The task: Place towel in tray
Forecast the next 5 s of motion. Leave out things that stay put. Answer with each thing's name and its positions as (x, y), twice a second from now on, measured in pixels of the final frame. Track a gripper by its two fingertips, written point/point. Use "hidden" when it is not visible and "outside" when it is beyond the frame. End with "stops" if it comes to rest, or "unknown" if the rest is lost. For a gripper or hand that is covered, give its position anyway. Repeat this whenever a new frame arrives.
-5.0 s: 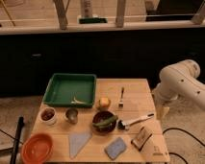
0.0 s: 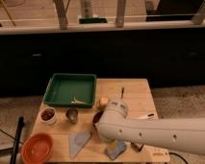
robot gripper: (110, 151)/(99, 137) (108, 152)/(96, 138) (106, 152)/(94, 138) (104, 153)/(91, 139) (101, 153)/(89, 139) (99, 154)/(86, 140) (97, 154)/(84, 140) (95, 155)/(81, 141) (91, 155)/(76, 141) (89, 155)/(74, 141) (88, 153)/(74, 140)

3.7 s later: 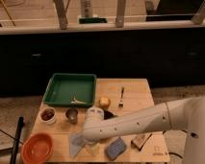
gray folded towel: (78, 143) (78, 143) (78, 143) (79, 144) (79, 143) (78, 139) (77, 135) (76, 131) (75, 126) (74, 122) (73, 118)
robot gripper: (94, 155)/(80, 141) (90, 155)/(75, 141) (89, 154)/(74, 141) (86, 151)/(76, 142) (82, 145)/(79, 141) (81, 140)/(78, 137) (81, 136)/(77, 132) (80, 131)/(76, 127) (79, 126)/(76, 123) (78, 121)/(75, 118) (77, 117)/(74, 114)

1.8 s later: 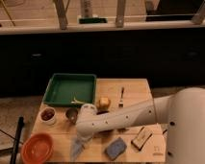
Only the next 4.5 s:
gray folded towel: (79, 145) (78, 141) (77, 137) (76, 132) (75, 128) (74, 124) (73, 120) (72, 115) (71, 111) (70, 107)
robot gripper: (83, 147)/(79, 143) (82, 142)/(78, 139) (81, 138)/(78, 134) (80, 133)/(77, 129) (79, 128)/(76, 125) (79, 123)/(75, 120) (78, 119)/(74, 115) (77, 114)/(74, 111) (76, 109)/(73, 106) (75, 104)/(72, 101)

